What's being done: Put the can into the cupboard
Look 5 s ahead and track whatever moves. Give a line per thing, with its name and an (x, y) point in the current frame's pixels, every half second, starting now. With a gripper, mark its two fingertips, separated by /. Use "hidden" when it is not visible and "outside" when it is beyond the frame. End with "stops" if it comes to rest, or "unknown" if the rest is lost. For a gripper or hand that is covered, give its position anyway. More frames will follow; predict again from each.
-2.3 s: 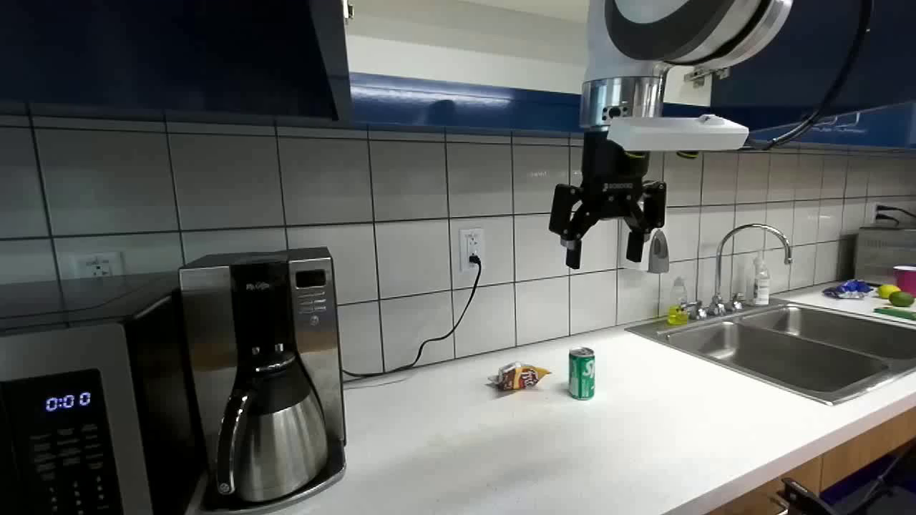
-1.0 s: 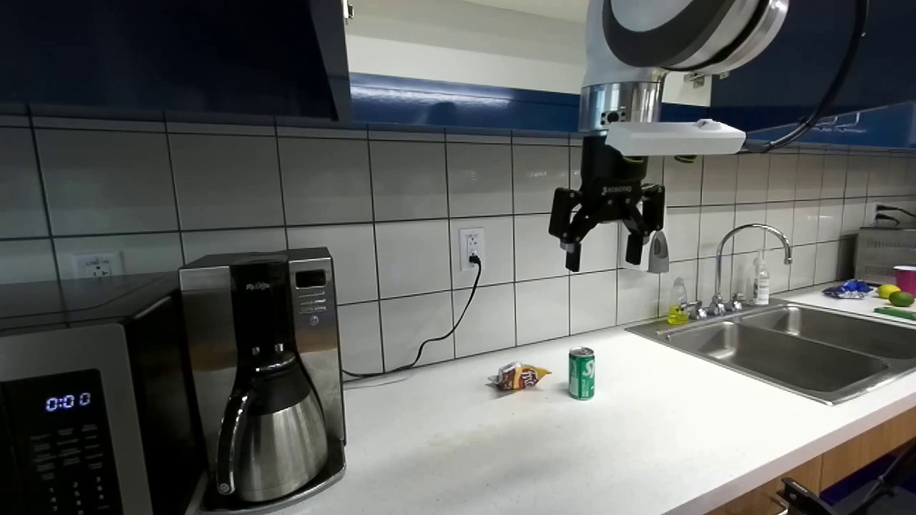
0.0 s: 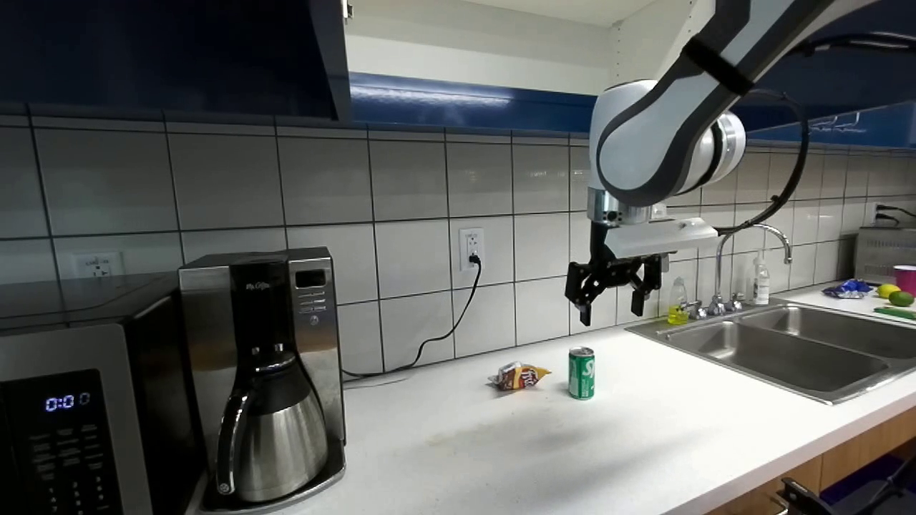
green soda can: (581, 373) (581, 373) (581, 373) (581, 373) (581, 373) (581, 373) (580, 373) (577, 372) (569, 371) (555, 366) (553, 353)
gripper: (634, 312)/(588, 323) (633, 339)/(591, 350) (626, 350)/(585, 361) (617, 362)/(579, 373) (611, 371)/(574, 381) (600, 365)/(564, 374) (594, 363)/(558, 371) (589, 365)/(564, 371) (584, 366)/(560, 371) (565, 360)/(539, 365) (559, 352)/(532, 357)

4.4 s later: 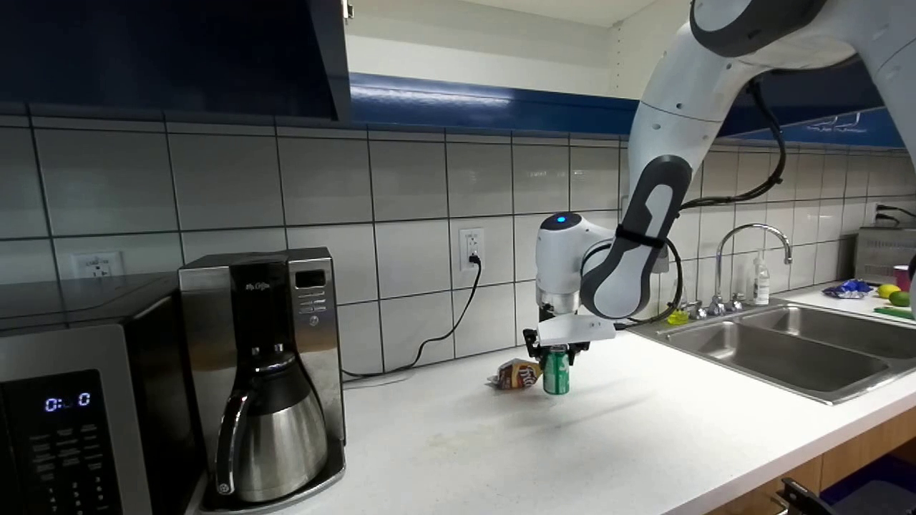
green soda can: (555, 369) (553, 355) (552, 339) (562, 302) (565, 263) (562, 222) (552, 179) (542, 138) (537, 107) (529, 83) (521, 59)
gripper: (569, 363)/(544, 367) (559, 354)/(532, 358) (566, 330)/(538, 337) (577, 294)/(548, 302) (583, 255)/(552, 264) (580, 215)/(547, 224) (566, 172)/(533, 178) (557, 130)/(523, 134) (556, 99)/(521, 102) (552, 61)/(516, 62) (541, 48)/(506, 49)

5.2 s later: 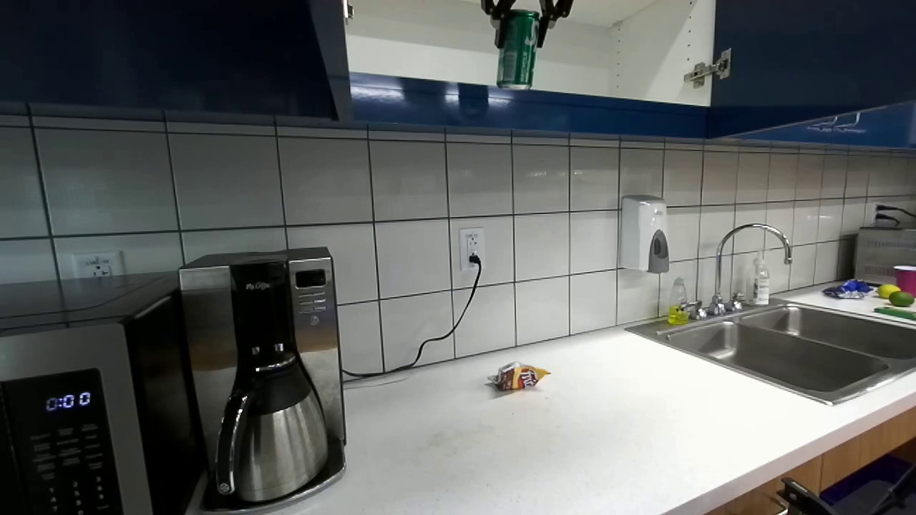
green soda can: (518, 50) (510, 34) (501, 27) (492, 37) (486, 48) stops
gripper: (535, 45)/(501, 46) (527, 25)/(493, 26) (519, 18)/(485, 18) (509, 31)/(477, 31) (502, 48)/(470, 48) (501, 51)/(470, 51) (502, 53)/(470, 53) (510, 54)/(463, 54) (509, 52)/(462, 52) (509, 45)/(461, 45) (515, 35)/(465, 34)

